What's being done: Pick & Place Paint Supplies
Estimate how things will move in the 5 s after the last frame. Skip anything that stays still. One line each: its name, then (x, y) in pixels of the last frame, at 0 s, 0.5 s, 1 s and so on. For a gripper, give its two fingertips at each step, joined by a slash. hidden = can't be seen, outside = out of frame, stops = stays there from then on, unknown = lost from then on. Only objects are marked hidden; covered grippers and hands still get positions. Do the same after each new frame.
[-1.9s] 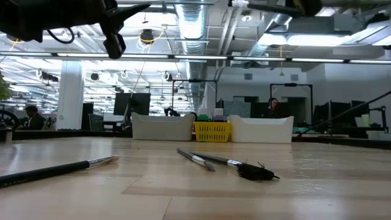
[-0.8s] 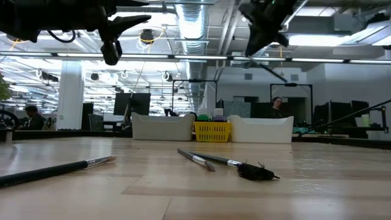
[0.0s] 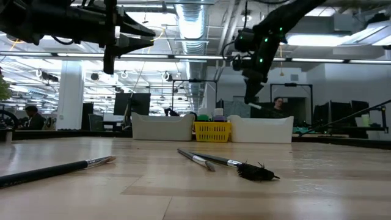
black-handled paintbrush: (266, 110) (268, 123) (268, 124) hidden hidden hidden hidden hidden hidden hidden hidden
robot's right gripper: (246, 103)/(246, 103) (247, 118)/(247, 118) (246, 119)/(246, 119) (250, 124)/(250, 124) (248, 123)/(248, 123) (243, 121)/(244, 121) (236, 119)/(236, 119) (232, 126)/(232, 126) (239, 113)/(239, 113) (246, 79)/(246, 79) (244, 59)/(244, 59)

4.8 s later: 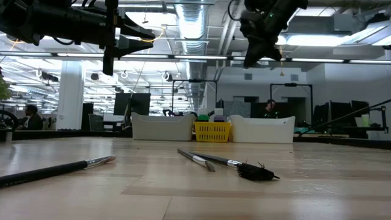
paintbrush with frayed black bristles: (236, 165) (236, 165) (236, 165) (236, 165) (236, 165) (236, 165) (236, 157) (236, 137) (231, 103) (219, 46) hidden
robot's left gripper: (153, 43)/(155, 36) (156, 35)/(156, 26) (155, 30)/(154, 20) (152, 24)/(151, 14) (149, 19)/(147, 8) (149, 19)/(147, 8) (149, 19)/(147, 8) (149, 19)/(147, 8) (149, 19)/(147, 9) (149, 22)/(147, 11) (147, 34)/(146, 23)
robot's right gripper: (244, 67)/(244, 67) (253, 35)/(253, 35) outside (219, 53)/(253, 74) (232, 117)/(275, 127) (232, 136)/(273, 143) (263, 194)/(294, 192) (277, 190)/(281, 189) (264, 114)/(266, 114) (247, 56)/(248, 56) (236, 3)/(237, 3)

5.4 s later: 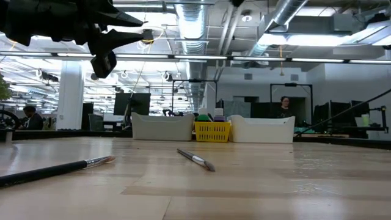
paintbrush with frayed black bristles: hidden (214, 28) (214, 40) (223, 43) (235, 43) (247, 43) (250, 91) (254, 107) (256, 113) stops
robot's left gripper: (143, 35)/(141, 24) (144, 41)/(143, 31) (149, 50)/(150, 41) (152, 55)/(153, 48) (154, 59)/(156, 52) stops
robot's right gripper: (235, 6)/(235, 7) (235, 36)/(235, 36) (242, 50)/(242, 50) (245, 56)/(245, 56) (251, 61)/(252, 61) (263, 56)/(263, 56) (268, 101)/(268, 101) (276, 120)/(276, 120) (274, 123)/(274, 123) stops

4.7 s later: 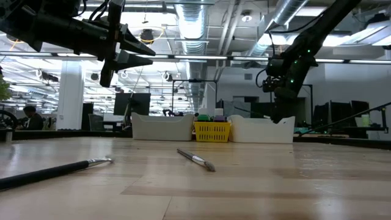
robot's left gripper: (153, 61)/(155, 54) (153, 61)/(155, 54) (153, 61)/(155, 54) (153, 61)/(155, 54) (153, 61)/(155, 54) (153, 61)/(155, 54) (155, 54)/(156, 46) (157, 29)/(157, 20) (155, 7)/outside (153, 5)/outside outside
robot's right gripper: (274, 123)/(274, 123) (272, 123)/(273, 123) (271, 122)/(272, 122) (271, 121)/(272, 122) (266, 104)/(268, 106) (254, 84)/(257, 89) (251, 66)/(256, 78) (237, 25)/(248, 47) outside/(205, 0) (147, 21)/(186, 47) (178, 123)/(221, 134)

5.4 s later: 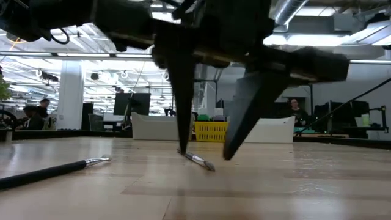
paintbrush with pointed brown bristles: (197, 159) (197, 159) (197, 159) (200, 157) (223, 127) (238, 81) (251, 46) (268, 57) (262, 81) (259, 105) (258, 115)
robot's left gripper: outside (152, 1)/outside (152, 3)/outside (152, 2)/outside (152, 3)/outside (152, 9)/outside (149, 12)/(146, 1) (155, 26)/(153, 17) (157, 36)/(157, 29) (157, 39)/(157, 32) (156, 41)/(157, 34)
robot's right gripper: (187, 148)/(225, 154) (203, 162)/(239, 165) (209, 173)/(222, 174) (221, 184)/(223, 184) (239, 140)/(240, 140) (280, 85)/(280, 85) (288, 43)/(288, 43) (300, 59)/(300, 59) (285, 84)/(285, 84) (280, 108)/(280, 108) (278, 121)/(278, 121)

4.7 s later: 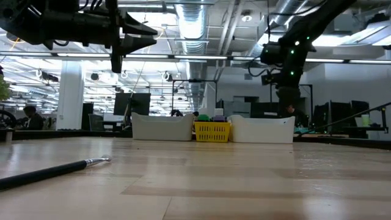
robot's left gripper: (157, 40)/(157, 33) (156, 42)/(157, 35) (156, 43)/(157, 36) (156, 43)/(157, 36) (156, 43)/(157, 36) (155, 43)/(156, 36) (160, 39)/(161, 32) (175, 42)/(178, 36) (169, 51)/(180, 31) (139, 79)/(156, 69) (121, 118)/(138, 116)
robot's right gripper: (279, 114)/(279, 114) (277, 122)/(277, 122) (277, 122)/(277, 122) (277, 122)/(277, 122) (275, 121)/(276, 121) (270, 105)/(271, 105) (264, 85)/(266, 86) (262, 80)/(264, 82) (265, 60)/(266, 62) (271, 42)/(272, 45) (271, 37)/(271, 41)

